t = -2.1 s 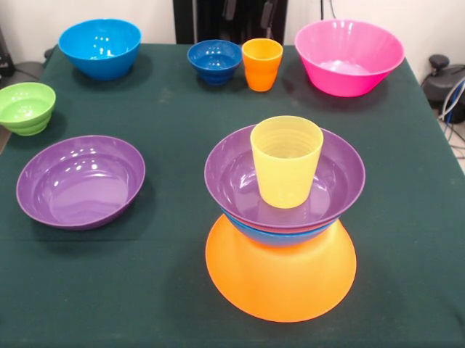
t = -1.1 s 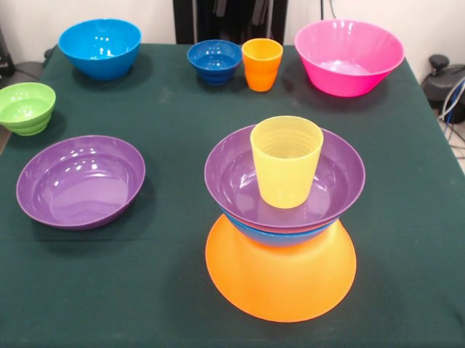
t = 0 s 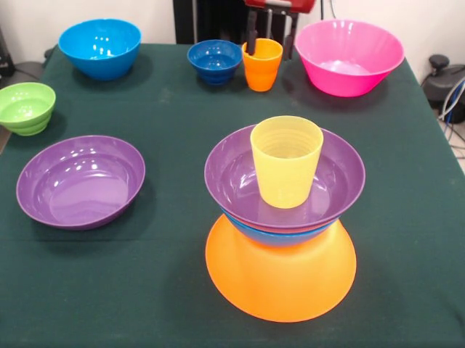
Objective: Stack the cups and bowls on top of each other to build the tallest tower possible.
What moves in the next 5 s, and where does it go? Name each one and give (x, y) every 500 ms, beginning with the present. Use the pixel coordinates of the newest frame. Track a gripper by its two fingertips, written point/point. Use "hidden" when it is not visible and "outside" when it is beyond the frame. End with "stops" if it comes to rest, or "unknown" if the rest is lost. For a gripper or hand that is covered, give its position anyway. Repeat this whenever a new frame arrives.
orange cup: (262, 64) (262, 64) (262, 64) (262, 64) (262, 64) (265, 64) (269, 65) stops
red robot gripper: (250, 54)/(286, 59) (262, 59)/(296, 65) (230, 54)/(260, 64) (230, 47)/(257, 59) (250, 44)/(274, 56) (256, 43)/(280, 55) (259, 45)/(283, 57) (262, 44)/(286, 55) (254, 41)/(278, 52) stops

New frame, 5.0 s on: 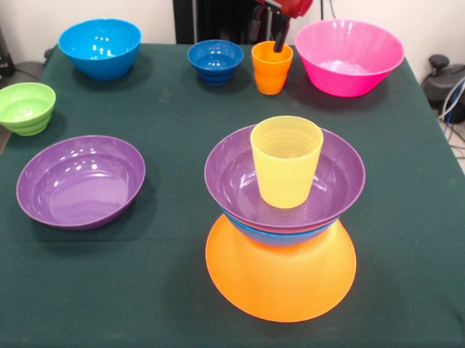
orange cup: (272, 67) (272, 67) (272, 67) (272, 67) (271, 66) (269, 65) (267, 63) (267, 62) (265, 62) (265, 62) (262, 60)
red robot gripper: (252, 41)/(278, 52) (254, 42)/(280, 53) (256, 45)/(282, 57) (262, 54)/(288, 66) (267, 67)/(296, 77) (268, 74)/(297, 83) (269, 73)/(297, 83) (272, 66)/(300, 76) (271, 57)/(297, 68) (266, 56)/(292, 67) (264, 59)/(283, 69)

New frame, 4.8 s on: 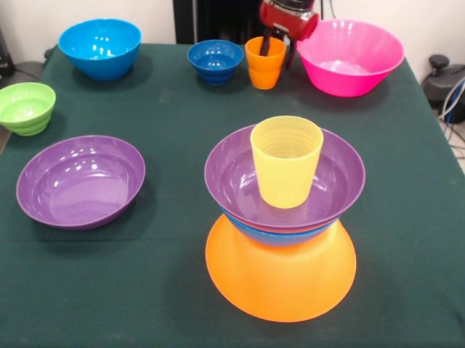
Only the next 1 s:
orange cup: (265, 62) (260, 52) (279, 23)
red robot gripper: (262, 58)/(288, 70) (271, 55)/(278, 61) (292, 26)/(298, 31)

